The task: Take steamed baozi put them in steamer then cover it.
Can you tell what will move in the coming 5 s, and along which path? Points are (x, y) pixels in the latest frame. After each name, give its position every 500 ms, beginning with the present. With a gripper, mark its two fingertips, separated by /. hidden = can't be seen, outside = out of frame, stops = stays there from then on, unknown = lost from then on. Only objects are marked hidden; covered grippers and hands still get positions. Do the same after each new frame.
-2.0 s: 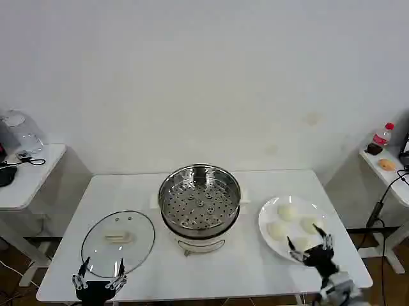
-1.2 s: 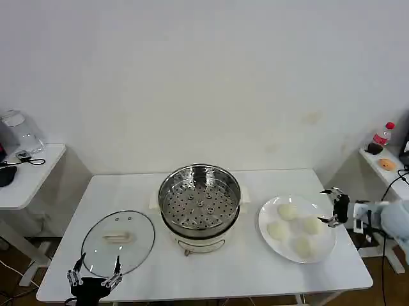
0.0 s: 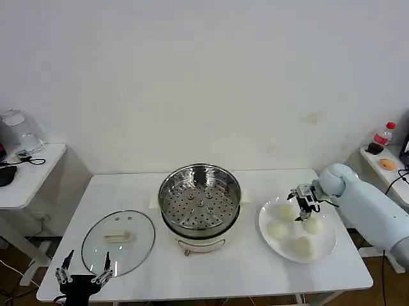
white baozi: (287, 212) (286, 212) (272, 199) (247, 179) (223, 158) (200, 171) (195, 179) (194, 182) stops
robot's left gripper: (78, 247)/(109, 248) (77, 247)/(108, 248) (77, 247)/(108, 248) (80, 245)/(110, 246) (74, 244)/(104, 246) (69, 246)/(100, 247) (67, 246)/(98, 247) (66, 247)/(97, 247) (71, 245)/(102, 246) (80, 238)/(110, 241) (85, 237)/(115, 241)
robot's right gripper: (290, 222)/(284, 204) (288, 221)/(284, 207) (290, 208)/(285, 194) (266, 171)/(260, 156) (216, 167)/(206, 153) (201, 185)/(188, 175) (201, 188)/(187, 181) (205, 190)/(187, 182) (204, 178)/(185, 167) (264, 172)/(249, 155) (294, 212)/(284, 191)

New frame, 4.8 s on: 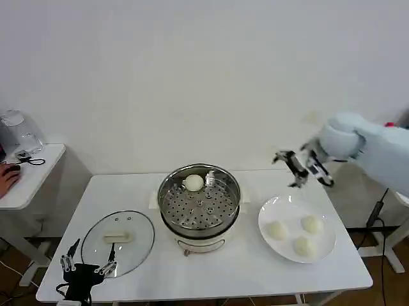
white baozi: (277, 230) (277, 230) (277, 230) (277, 230) (277, 230) (279, 223) (276, 202) (246, 173) (195, 182) (181, 198) (179, 201)
robot's left gripper: (85, 236)/(115, 240) (81, 239)/(111, 242) (79, 240)/(109, 243) (79, 240)/(108, 243) (78, 241)/(108, 243) (78, 240)/(108, 242) (79, 235)/(109, 238) (74, 230)/(104, 233) (63, 227)/(95, 229) (59, 226)/(91, 227) (59, 226)/(91, 227)
robot's right gripper: (291, 200)/(280, 180) (293, 230)/(284, 209) (286, 240)/(278, 220) (280, 243)/(272, 224) (279, 242)/(273, 226) (279, 238)/(274, 224) (277, 203)/(272, 188) (234, 179)/(229, 164) (190, 199)/(186, 184) (178, 211)/(174, 196) (179, 214)/(174, 195)

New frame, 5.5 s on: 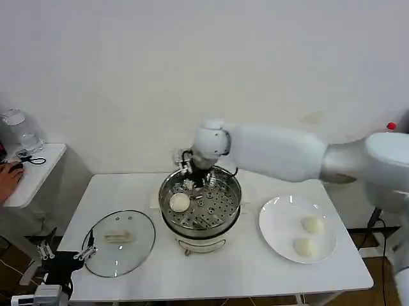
white baozi: (304, 247) (304, 247) (304, 247) (304, 247) (305, 247) (306, 246) (305, 236) (288, 215) (247, 200) (206, 184) (204, 198)
robot's left gripper: (61, 224)/(93, 226) (71, 226)/(102, 229) (76, 232)/(106, 235) (77, 235)/(106, 239) (75, 237)/(105, 240) (75, 237)/(104, 240) (75, 236)/(104, 239) (74, 231)/(103, 235) (70, 232)/(100, 235) (62, 233)/(93, 235) (61, 234)/(92, 236)
robot's right gripper: (198, 196)/(191, 176) (264, 196)/(255, 175) (307, 235)/(296, 214) (316, 257)/(305, 235) (313, 260)/(303, 239) (309, 258)/(302, 242) (309, 251)/(302, 235) (294, 204)/(289, 188) (246, 170)/(239, 154) (210, 198)/(199, 184) (205, 219)/(192, 207)

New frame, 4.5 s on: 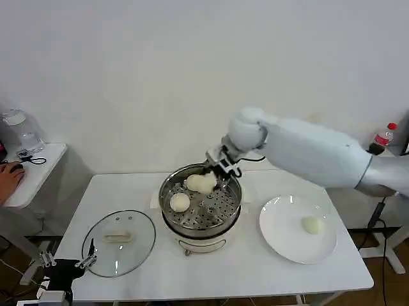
white baozi: (206, 184) (204, 198) (202, 212) (203, 215) stops
white baozi: (313, 224) (313, 224) (313, 224) (313, 224) (313, 224) (313, 224) (313, 224) (313, 224) (313, 224) (313, 224) (314, 210)
robot's left gripper: (62, 233)/(93, 235) (61, 234)/(92, 236) (60, 233)/(92, 235) (61, 232)/(92, 234) (67, 225)/(97, 228) (75, 225)/(105, 229) (74, 230)/(103, 234) (74, 232)/(103, 236) (71, 232)/(100, 235) stops
robot's right gripper: (210, 198)/(199, 184) (205, 219)/(192, 207) (209, 224)/(195, 212) (211, 217)/(194, 201) (246, 186)/(235, 167) (301, 203)/(294, 182) (319, 225)/(312, 205) (320, 237)/(314, 217) (315, 238)/(309, 219) (314, 234)/(309, 219) (313, 218)/(309, 203)

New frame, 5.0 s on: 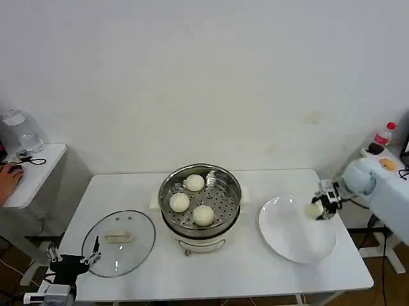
white baozi: (314, 210) (280, 170) (220, 170) (219, 180) (217, 190) (217, 193) stops
robot's left gripper: (69, 230)/(98, 233) (68, 226)/(98, 230) (63, 226)/(94, 229) (62, 225)/(93, 228) (61, 226)/(91, 229) (60, 227)/(90, 229) (63, 226)/(93, 228) (67, 227)/(97, 229) (68, 230)/(96, 236) (92, 228)/(107, 241) (114, 230)/(121, 244)
robot's right gripper: (313, 218)/(309, 203) (273, 181)/(269, 164) (219, 182)/(216, 164) (217, 199)/(214, 182) (217, 203)/(214, 187) (216, 204)/(212, 184) (217, 189)/(215, 168) (227, 164)/(236, 143) (277, 167)/(300, 156) (312, 203)/(338, 198) (318, 218)/(345, 215)

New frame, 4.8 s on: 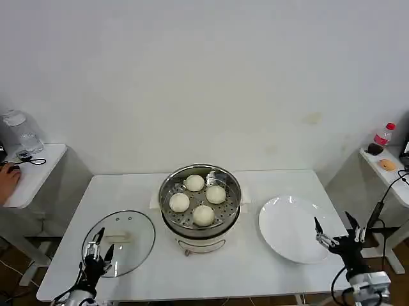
glass lid with cream handle: (118, 244) (118, 244) (118, 244) (118, 244) (118, 243) (116, 240) (101, 226) (101, 203) (128, 190) (164, 189) (190, 193)
robot's left gripper: (108, 230)/(117, 244) (116, 227)/(121, 242) (113, 224)/(118, 238) (113, 218)/(118, 232) (119, 221)/(119, 221) (118, 221)/(118, 221) (105, 212)/(105, 212) (91, 178)/(91, 178) (126, 165)/(126, 165) (165, 164)/(165, 164) (191, 168)/(191, 168)
robot's right gripper: (318, 214)/(345, 210) (317, 223)/(344, 219) (316, 227)/(343, 223) (314, 230)/(340, 227) (314, 233)/(341, 229) (313, 233)/(340, 229) (309, 231)/(335, 227) (301, 232)/(326, 226) (293, 233)/(317, 227) (286, 236)/(310, 229) (283, 237)/(306, 230)

